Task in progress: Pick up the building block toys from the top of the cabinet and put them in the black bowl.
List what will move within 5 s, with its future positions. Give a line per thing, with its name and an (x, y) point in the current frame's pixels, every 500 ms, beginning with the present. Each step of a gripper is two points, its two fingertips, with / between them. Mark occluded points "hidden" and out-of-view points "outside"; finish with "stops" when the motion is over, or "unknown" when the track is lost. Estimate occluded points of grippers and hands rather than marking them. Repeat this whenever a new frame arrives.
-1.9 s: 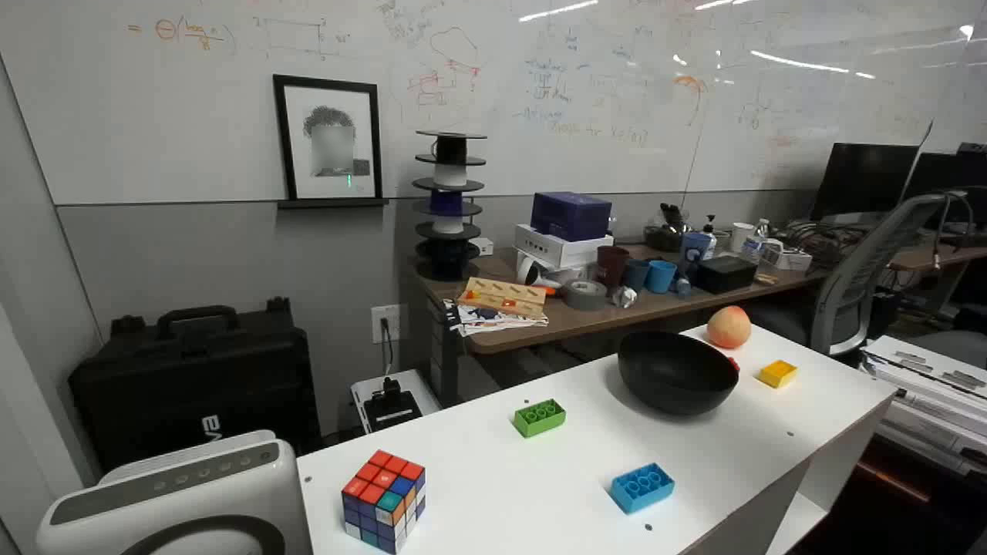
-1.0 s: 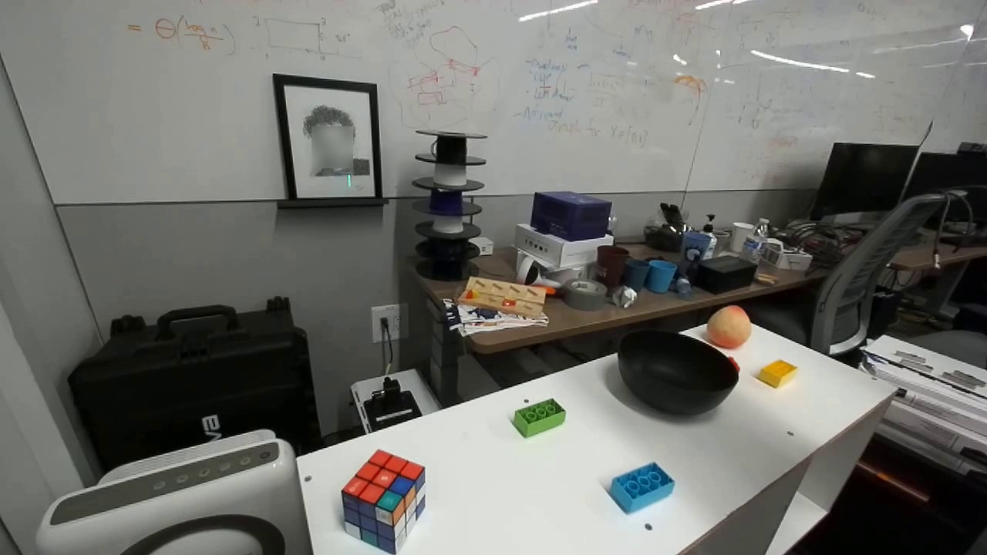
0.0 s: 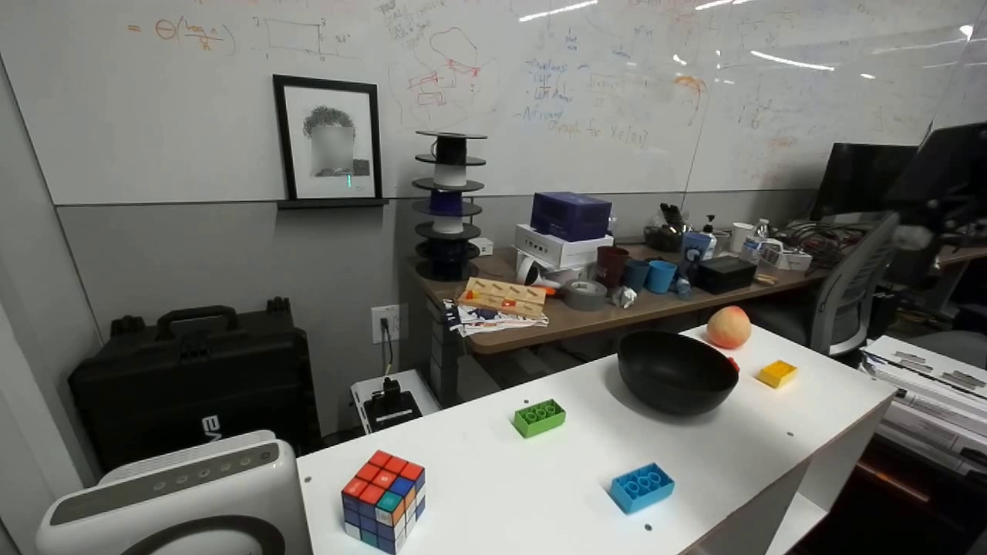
blue building block: (642, 487) (642, 487) (642, 487) (642, 487) (642, 487) (640, 487) (643, 483) (668, 434) (717, 322) (715, 313) (686, 362)
gripper: outside/(905, 288) (844, 401)/(734, 360) (733, 445)/(644, 401) (684, 488)/(608, 442) (675, 508)/(609, 464) (653, 504)/(606, 474) (657, 500)/(630, 484) (673, 455)/(645, 439) (728, 339)/(703, 324) (721, 326)/(701, 310) (696, 359)/(674, 342)

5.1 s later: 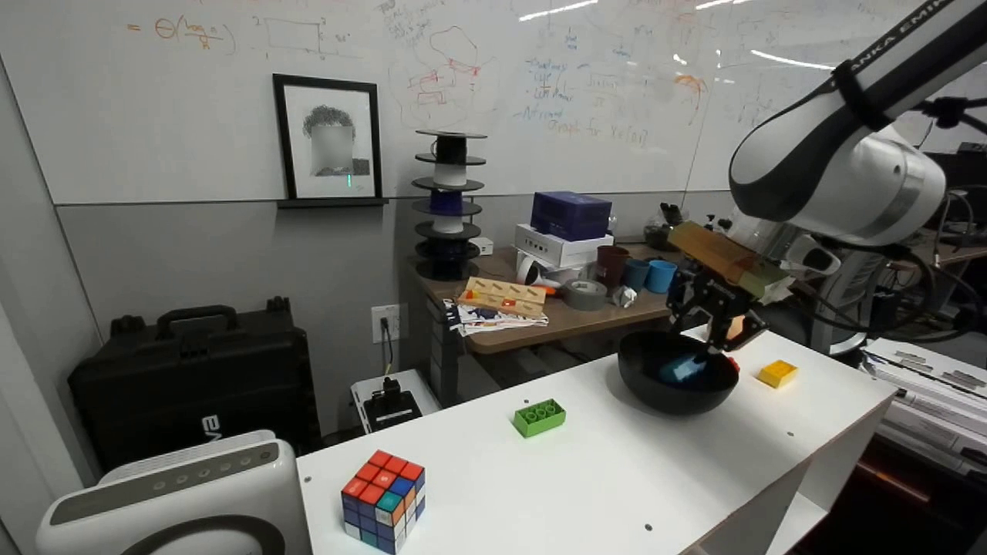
blue building block: (682, 368) (668, 384) stops
green building block: (540, 418) (540, 418) (540, 418) (540, 418) (537, 417) (530, 417) (526, 420) (559, 401) (616, 367) (673, 333) (692, 327)
gripper: (697, 363)/(672, 342) (671, 341)/(622, 304) (593, 383)/(533, 340) (604, 418)/(556, 377) (572, 410)/(530, 368) (557, 438)/(514, 397) (536, 442)/(514, 422) (540, 443)/(522, 427) (600, 366)/(581, 352) (691, 335)/(671, 321) (699, 345)/(672, 326)

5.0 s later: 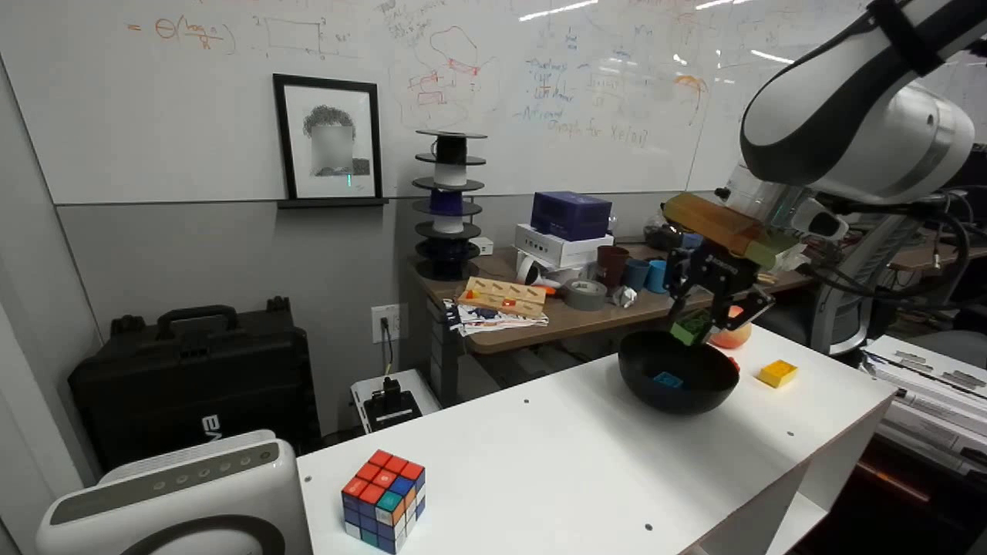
blue building block: (668, 384) (655, 373) stops
green building block: (692, 327) (680, 379) stops
gripper: (699, 345)/(672, 326) (715, 333)/(667, 296) (742, 319)/(702, 279) (765, 327)/(730, 287) (792, 358)/(749, 321) (784, 353)/(744, 319) (765, 368)/(726, 335) (758, 376)/(722, 344) (750, 382)/(718, 350) (730, 380)/(702, 348) (700, 378)/(687, 362)

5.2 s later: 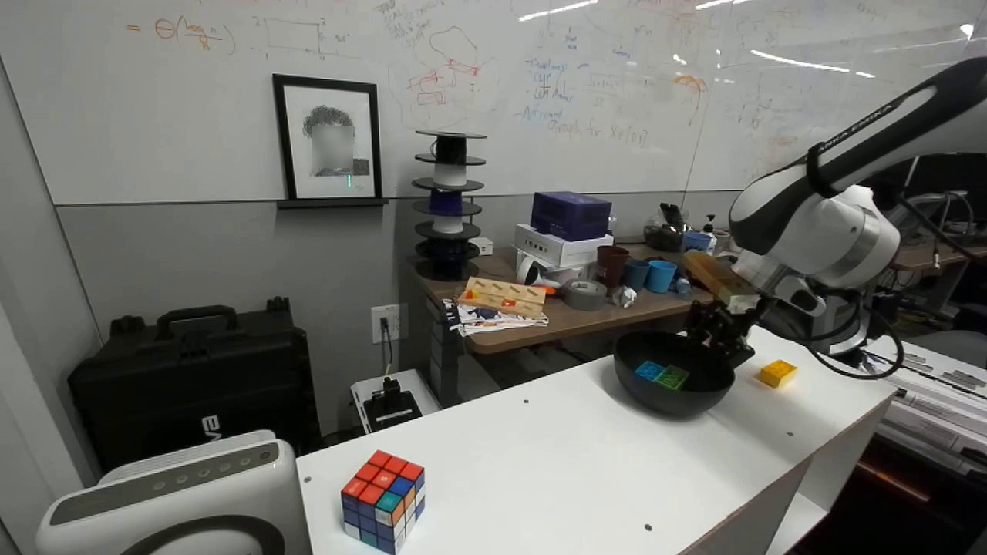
red building block: hidden hidden (773, 373) (742, 369) (707, 365) (674, 361) stops
gripper: (694, 377)/(683, 363) (703, 390)/(690, 376) (753, 390)/(736, 375) (735, 344)/(715, 328) (693, 340)/(673, 323) (686, 338)/(650, 307) (728, 338)/(677, 302) (842, 356)/(775, 322) (890, 360)/(814, 331) (914, 367)/(835, 347) (866, 377)/(800, 355)

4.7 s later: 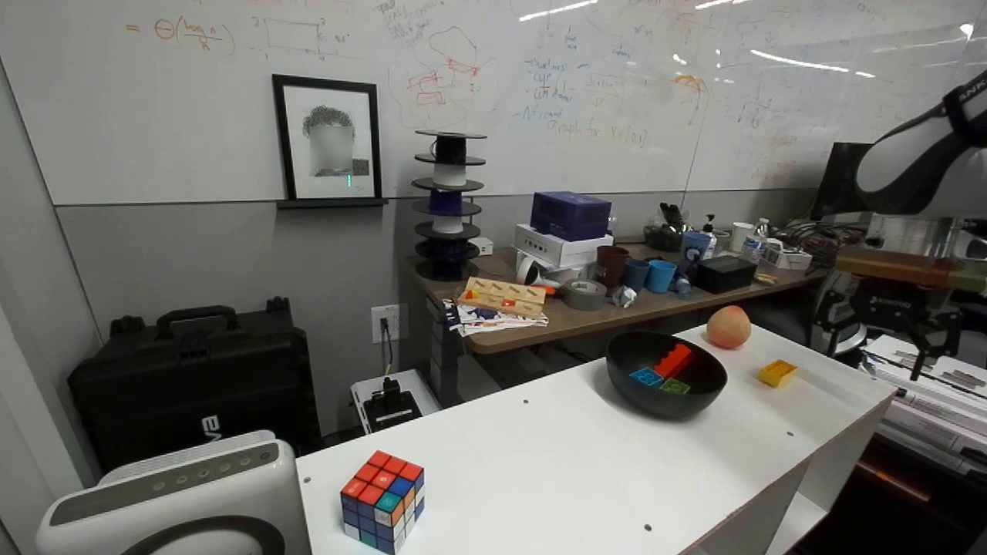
yellow building block: (777, 373) (777, 373) (777, 373) (777, 373) (777, 373) (776, 369) (763, 345) (722, 292) (697, 281) (685, 305) (673, 330)
gripper: (911, 379)/(834, 359) (845, 368)/(783, 346) (826, 368)/(766, 345) (815, 373)/(759, 347) (799, 386)/(748, 357) (786, 387)/(755, 370) (779, 356)/(757, 345) (744, 286)/(722, 273) (687, 302)/(666, 287) (707, 362)/(685, 349) (675, 359)/(648, 341)

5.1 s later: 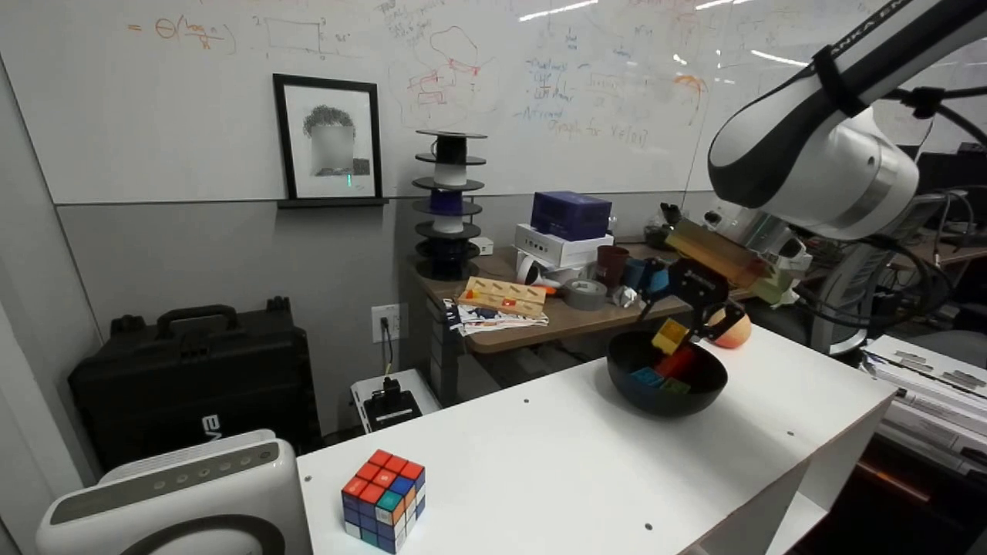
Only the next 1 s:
yellow building block: (669, 336) (665, 376) (665, 376)
gripper: (676, 351)/(641, 328) (706, 312)/(651, 276) (756, 318)/(684, 281)

